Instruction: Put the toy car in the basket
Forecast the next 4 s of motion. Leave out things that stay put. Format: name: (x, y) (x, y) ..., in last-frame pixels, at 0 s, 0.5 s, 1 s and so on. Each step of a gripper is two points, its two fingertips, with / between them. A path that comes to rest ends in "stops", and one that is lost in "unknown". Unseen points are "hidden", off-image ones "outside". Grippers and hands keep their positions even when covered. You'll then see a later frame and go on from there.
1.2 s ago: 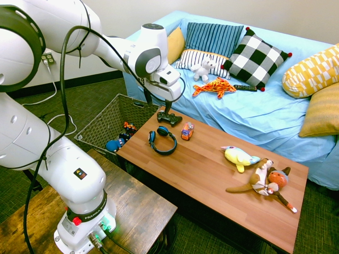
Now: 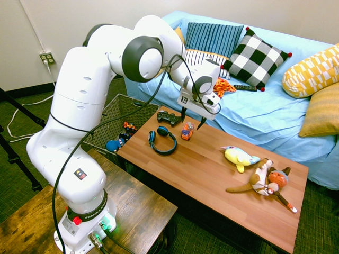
orange toy truck: (188, 131) (188, 131) (188, 131) (182, 124) (176, 117) (160, 108) (128, 96) hidden hidden
gripper: (198, 129)/(185, 122) (195, 134)/(182, 127) (193, 137)/(181, 131) (194, 137)/(185, 133) (195, 132)/(188, 129) (164, 110)/(157, 108) (134, 101)/(127, 100) (134, 102)/(128, 102) (147, 99)/(135, 98)

